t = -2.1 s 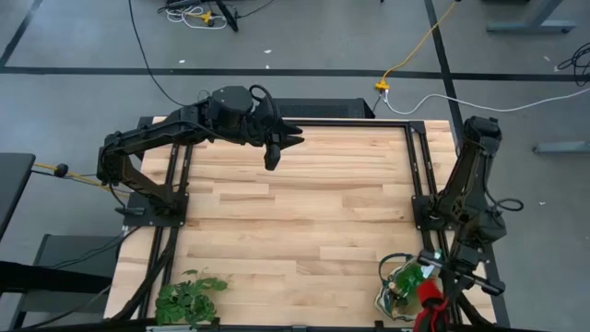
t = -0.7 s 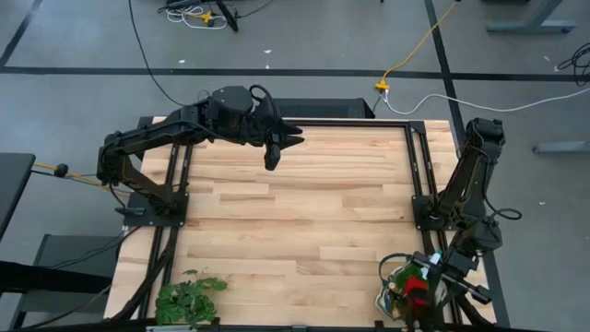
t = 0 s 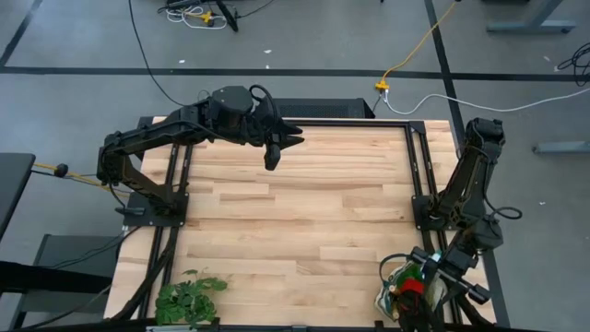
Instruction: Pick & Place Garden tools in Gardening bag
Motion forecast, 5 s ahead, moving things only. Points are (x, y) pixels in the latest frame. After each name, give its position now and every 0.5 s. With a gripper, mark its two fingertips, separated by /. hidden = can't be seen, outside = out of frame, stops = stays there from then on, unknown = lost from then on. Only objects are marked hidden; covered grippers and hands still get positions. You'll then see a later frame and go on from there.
robot's right gripper: (437, 310)/(423, 300) (433, 301)/(423, 293) (428, 297)/(420, 289) (422, 290)/(415, 282) (417, 282)/(411, 275) (403, 270)/(398, 262) (388, 270)/(383, 263) (394, 269)/(386, 260) (413, 269)/(399, 258) (423, 275)/(405, 262) (428, 296)/(409, 285)

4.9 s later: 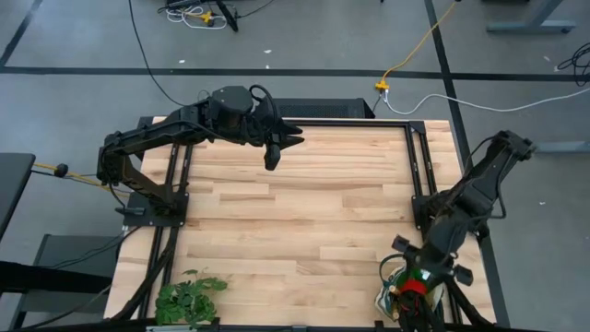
robot's right gripper: (427, 292)/(408, 282) (428, 299)/(409, 289) (429, 313)/(409, 303) (423, 312)/(404, 302) (430, 321)/(410, 313) (428, 327)/(409, 320) (426, 329)/(408, 323) (419, 327)/(410, 323) (423, 324)/(419, 323) (429, 319)/(428, 318) (432, 309)/(431, 308)

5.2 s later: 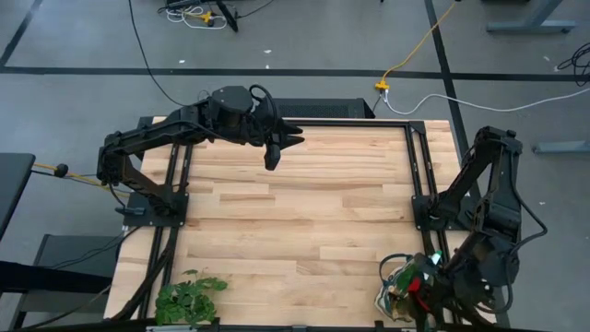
robot's right gripper: (433, 307)/(432, 306) (435, 308)/(434, 308) (435, 302)/(433, 301) (435, 304)/(434, 303) (445, 310)/(433, 303) (446, 311)/(425, 298) (404, 281)/(390, 264) (370, 221)/(365, 206) (361, 182)/(361, 171) (346, 190)/(345, 184) (335, 181)/(335, 181)

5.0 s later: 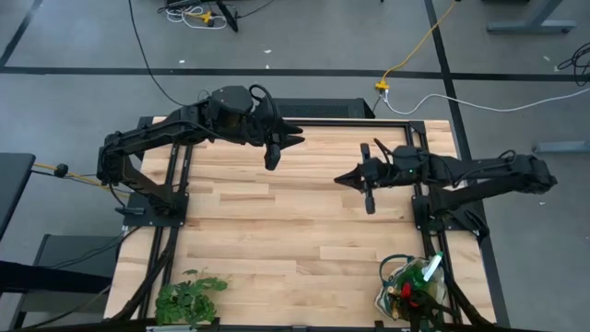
robot's right gripper: (335, 181)/(335, 181) (342, 191)/(342, 191) (351, 194)/(351, 194) (358, 193)/(358, 193) (363, 194)/(363, 194) (367, 194)/(367, 194) stops

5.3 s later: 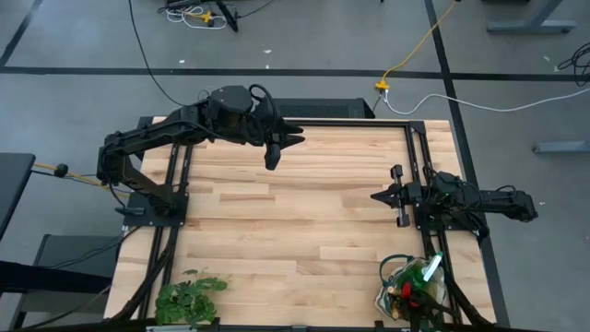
robot's left gripper: (302, 131)/(304, 138) (302, 131)/(304, 138) (302, 131)/(304, 138) (303, 131)/(304, 138) (305, 126)/(307, 134) (292, 148)/(291, 157) (265, 166)/(263, 175) (246, 170)/(244, 179) (236, 172)/(234, 180) (230, 175)/(229, 183) (225, 175)/(225, 182)

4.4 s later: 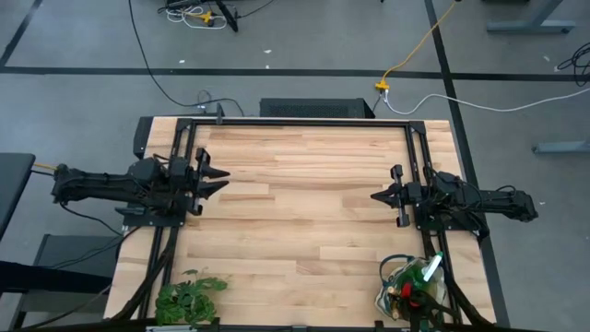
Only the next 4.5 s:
robot's left gripper: (231, 174)/(230, 182) (226, 175)/(225, 182) (225, 176)/(224, 183) (230, 186)/(229, 193) (233, 192)/(232, 198) stops

